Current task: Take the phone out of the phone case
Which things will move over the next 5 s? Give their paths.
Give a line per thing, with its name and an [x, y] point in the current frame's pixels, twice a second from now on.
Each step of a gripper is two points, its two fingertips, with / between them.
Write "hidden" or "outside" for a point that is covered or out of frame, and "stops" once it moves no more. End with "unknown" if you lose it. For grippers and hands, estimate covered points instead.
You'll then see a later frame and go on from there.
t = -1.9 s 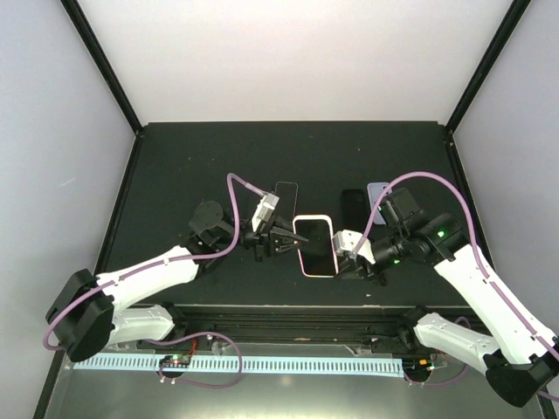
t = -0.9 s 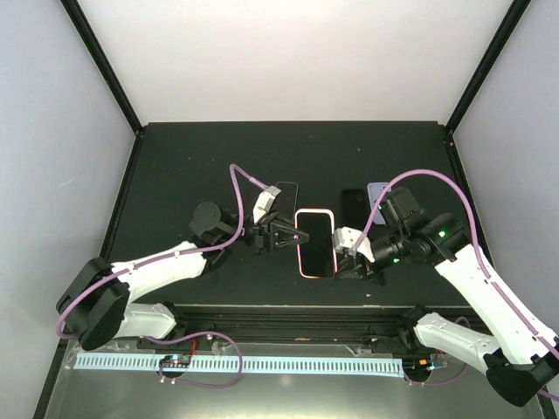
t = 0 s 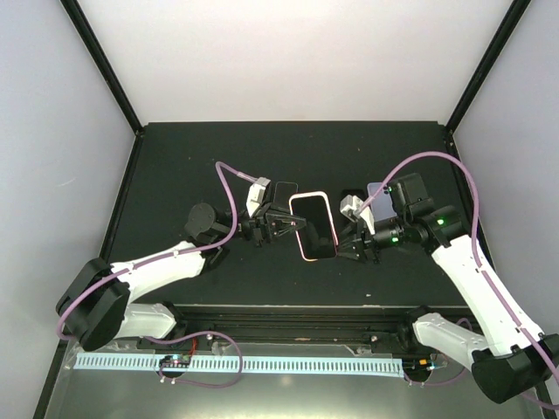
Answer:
pink phone case: [314, 226] [315, 225] [320, 216] [313, 218] [324, 204] stops
magenta phone with black screen: [314, 226] [315, 225] [320, 216] [313, 218] [323, 204] [324, 204] [324, 205] [323, 203] [322, 202] [320, 200] [316, 198]
left gripper: [307, 221]/[303, 226] [308, 221]/[304, 225] [313, 210]/[309, 215] [315, 215]/[310, 222] [306, 234]/[301, 244] [311, 226]/[312, 233] [316, 219]/[323, 223] [317, 219]/[324, 223] [318, 218]/[326, 222] [318, 217]/[326, 220] [305, 212]/[313, 214]
right gripper: [336, 253]/[337, 246] [337, 239]/[339, 243] [339, 221]/[341, 230] [329, 225]/[331, 234] [334, 214]/[335, 224] [334, 215]/[335, 224] [335, 216]/[335, 224] [333, 214]/[334, 222] stops

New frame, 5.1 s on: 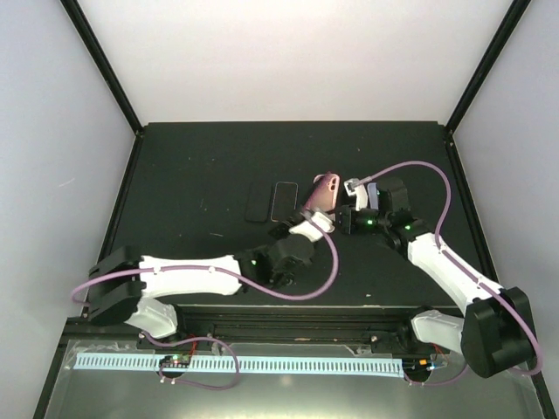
pink phone case: [325, 203] [326, 205] [329, 201] [322, 204] [324, 203] [325, 203] [328, 200] [336, 191] [336, 195] [328, 209] [326, 213]
magenta phone with black screen: [315, 197] [277, 197] [255, 227] [236, 213] [243, 191] [232, 199] [230, 201] stops
left gripper: [301, 210]/[310, 213] [267, 208]/[275, 210] [249, 232]/[256, 234] [230, 218]/[237, 220] [239, 195]/[246, 196] [229, 204]/[239, 204] [222, 207]/[234, 207] [215, 202]/[227, 203] [226, 208]/[233, 214] [256, 224]/[249, 235] [241, 217]/[235, 235]
right gripper: [329, 213]/[331, 221] [328, 217]/[332, 221] [331, 213]/[335, 217] [325, 216]/[331, 219] [328, 215]/[333, 218] [328, 215]/[333, 218] [331, 212]/[336, 215] [340, 203]/[344, 206] [338, 205]/[342, 207] [329, 217]/[335, 215] [352, 203]/[360, 215]

